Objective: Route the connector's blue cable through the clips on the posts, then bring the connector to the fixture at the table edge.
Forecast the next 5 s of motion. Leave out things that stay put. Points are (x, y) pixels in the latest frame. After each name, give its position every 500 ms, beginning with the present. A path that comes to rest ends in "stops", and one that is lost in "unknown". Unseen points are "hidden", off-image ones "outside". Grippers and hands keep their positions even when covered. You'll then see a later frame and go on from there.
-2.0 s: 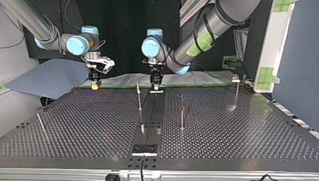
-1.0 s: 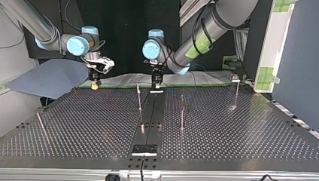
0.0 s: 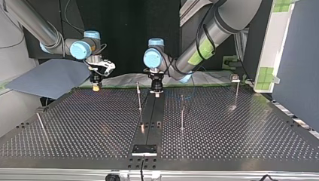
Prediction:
small cable connector: (97, 89) (95, 91) (93, 94) (93, 96) (94, 96) (95, 96) stops
robot's left gripper: (158, 96) (158, 98) (159, 104) (157, 104) (155, 102) (157, 95) (147, 84) (145, 81) (142, 75) stops
robot's right gripper: (98, 87) (96, 90) (94, 93) (93, 96) (96, 95) (96, 95) (96, 94) stops

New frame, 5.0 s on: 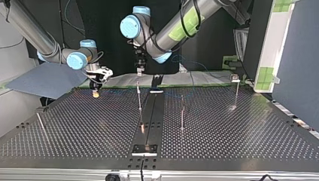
blue cable: (177, 96) (177, 96) (177, 96) (177, 96) (177, 96) (176, 97) (173, 97) (168, 98) (163, 97) (160, 97) (159, 96)
small cable connector: (96, 95) (97, 95) (98, 94) (99, 94) (97, 95) (94, 97) (86, 102) (71, 107) (51, 106) (43, 101) (41, 98)
robot's left gripper: (141, 73) (145, 74) (149, 70) (156, 64) (162, 57) (171, 47) (178, 38) (181, 36) stops
robot's right gripper: (98, 93) (98, 93) (99, 93) (99, 92) (99, 93) (95, 95) (88, 100) (73, 106) (51, 104) (45, 99) (42, 96)

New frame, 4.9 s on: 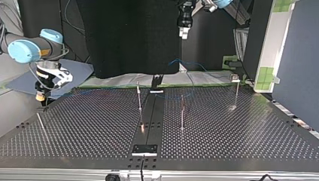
small cable connector: (42, 98) (36, 99) (37, 103) (42, 104) (45, 105) (44, 106) (39, 106) stops
robot's right gripper: (44, 96) (38, 98) (39, 101) (41, 104) (46, 103) (44, 105) (41, 105) (37, 105) (39, 108) stops

